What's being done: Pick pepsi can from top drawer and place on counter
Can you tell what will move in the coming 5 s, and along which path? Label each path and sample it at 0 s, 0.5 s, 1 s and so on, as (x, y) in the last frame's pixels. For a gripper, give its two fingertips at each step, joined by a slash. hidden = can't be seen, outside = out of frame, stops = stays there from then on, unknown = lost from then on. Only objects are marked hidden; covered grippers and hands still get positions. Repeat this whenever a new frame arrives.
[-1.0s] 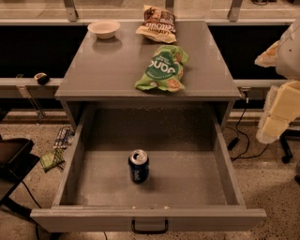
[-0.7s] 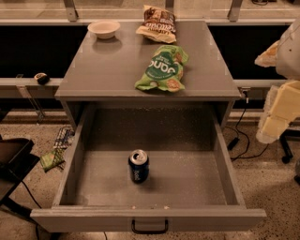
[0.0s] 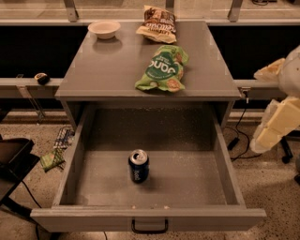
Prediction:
robot gripper: (255, 76)/(255, 150) (227, 97)/(224, 164) (200, 95)/(190, 157) (191, 96)/(182, 159) (182, 97)/(173, 160) (154, 114)/(148, 173) (135, 125)/(129, 180) (142, 132)/(136, 186) (141, 140)/(134, 184) (134, 147)/(130, 176) (132, 150)/(128, 172)

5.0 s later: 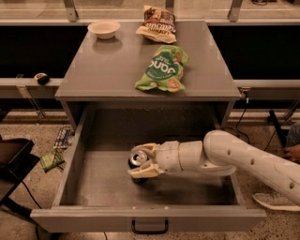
blue pepsi can: (139, 167) (136, 157) (129, 130) (115, 99) (94, 59) (88, 36) (97, 41) (95, 54) (93, 58) stops
robot gripper: (132, 150)/(128, 172) (127, 139)/(125, 163) (118, 110)/(117, 138) (103, 77)/(101, 102) (89, 31)/(80, 54) (80, 16)/(74, 31) (91, 23)/(83, 36) (90, 36)/(83, 50) (88, 40)/(80, 54) (88, 37)/(80, 55) (89, 27)/(80, 57)

